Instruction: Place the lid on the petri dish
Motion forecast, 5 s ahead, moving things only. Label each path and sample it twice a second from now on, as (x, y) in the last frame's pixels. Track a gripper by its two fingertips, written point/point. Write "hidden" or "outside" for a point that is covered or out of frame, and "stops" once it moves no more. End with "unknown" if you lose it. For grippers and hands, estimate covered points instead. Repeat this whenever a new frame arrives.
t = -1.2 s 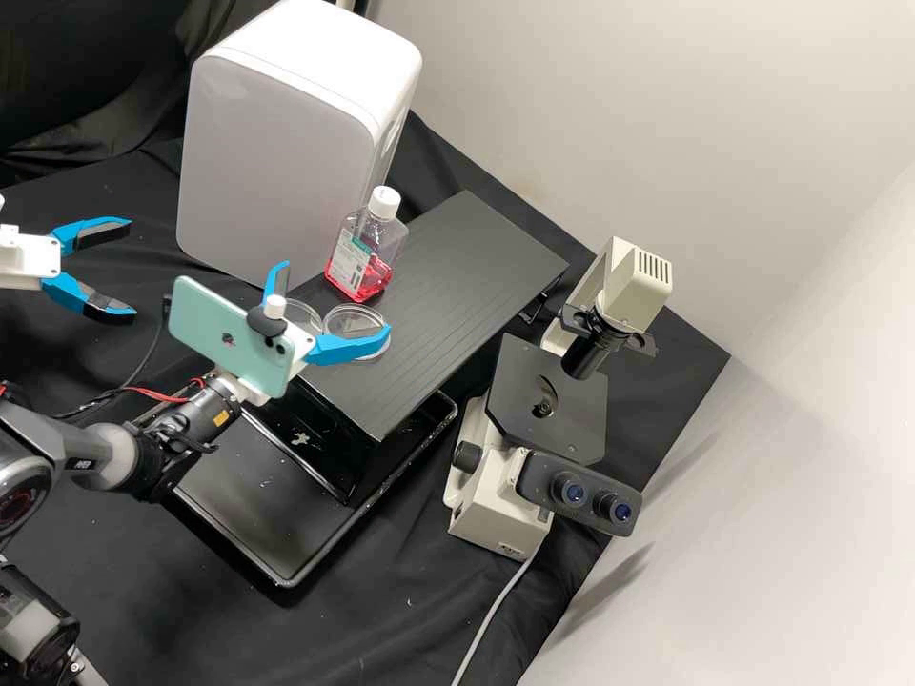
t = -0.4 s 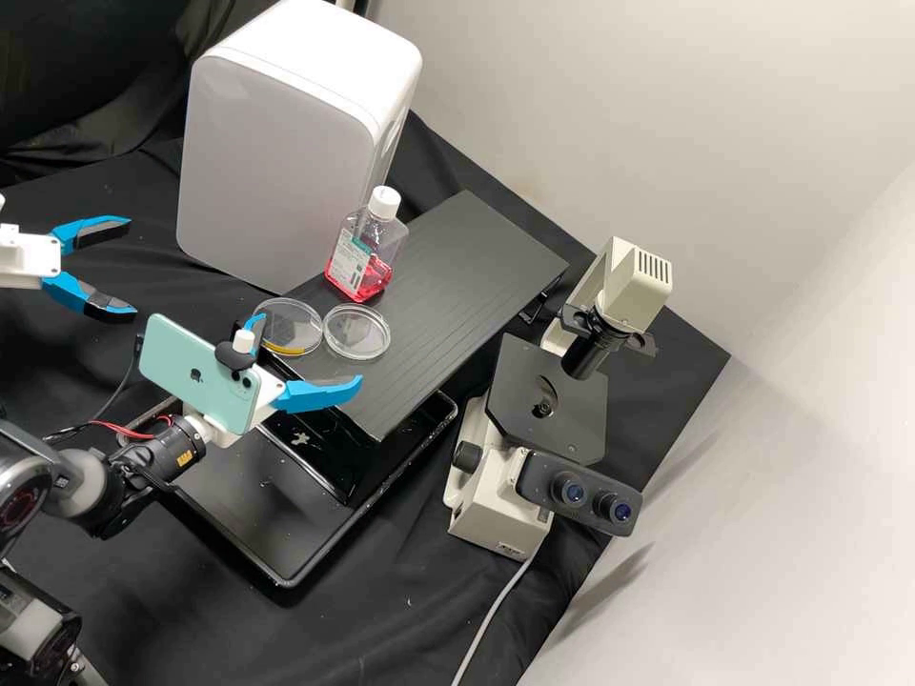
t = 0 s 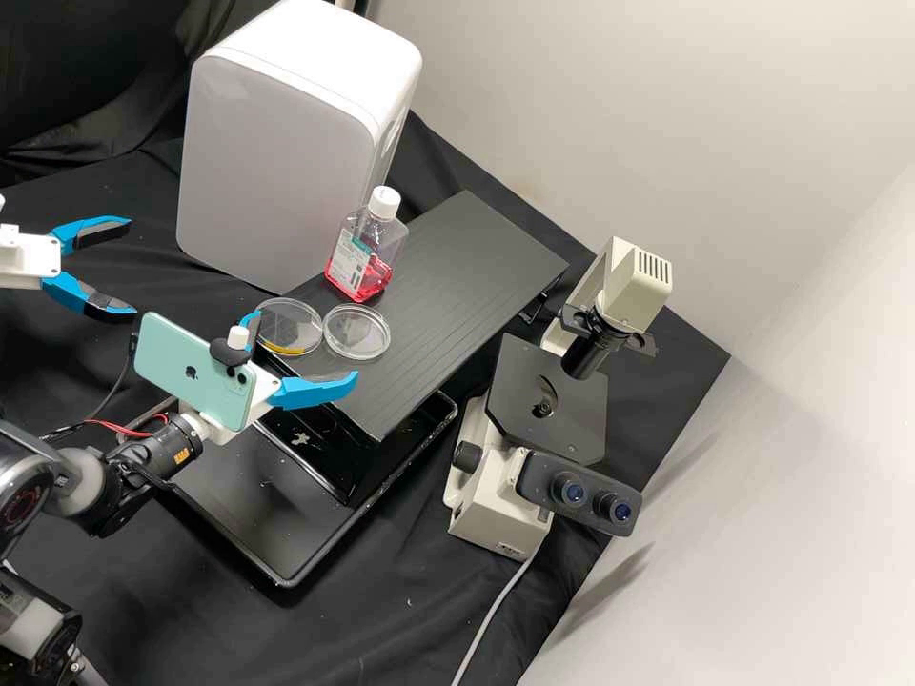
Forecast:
clear petri dish lid with yellow label: (286, 326) (286, 326) (286, 326) (286, 326) (286, 326) (284, 325) (277, 320) (278, 319) (281, 319) (334, 339) (357, 358)
robot's right gripper: (352, 380)/(256, 318) (325, 356)/(224, 301) (312, 349)/(260, 318) (308, 344)/(255, 314) (303, 339)/(248, 310) (300, 337)/(245, 309) (346, 360)/(297, 321) (387, 389)/(345, 346) (387, 361)/(344, 321) (373, 359)/(329, 323) (378, 362)/(334, 326)

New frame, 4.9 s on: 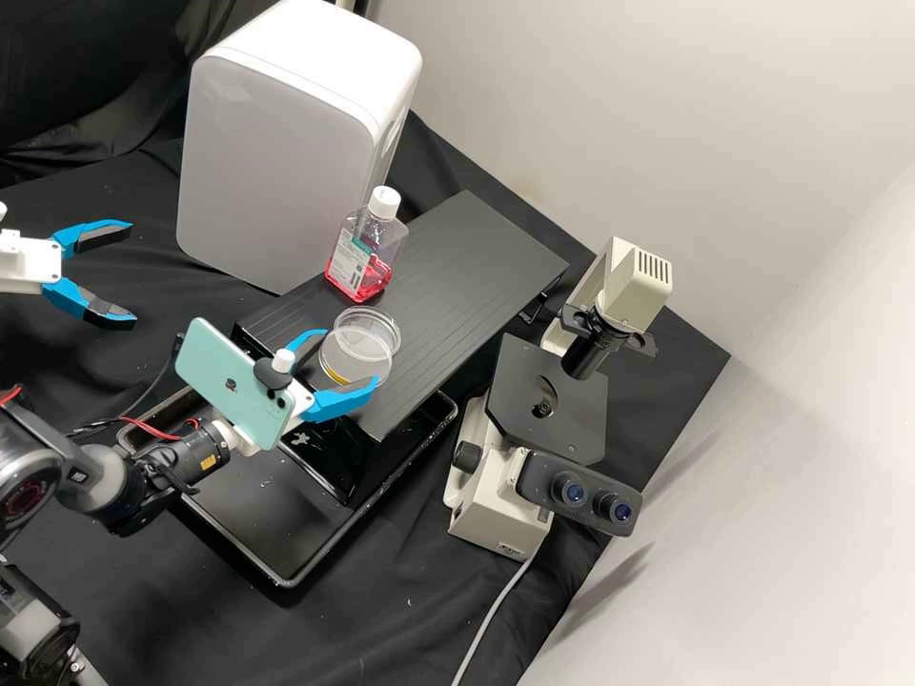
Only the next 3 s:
clear petri dish lid with yellow label: (355, 357) (380, 360) (370, 333) (359, 333) (362, 337) (374, 335) (380, 334)
robot's right gripper: (371, 384)/(327, 342) (393, 374)/(351, 332) (374, 356)/(329, 319) (376, 361)/(332, 325) (395, 358)/(352, 318) (383, 344)/(339, 307) (383, 356)/(340, 319)

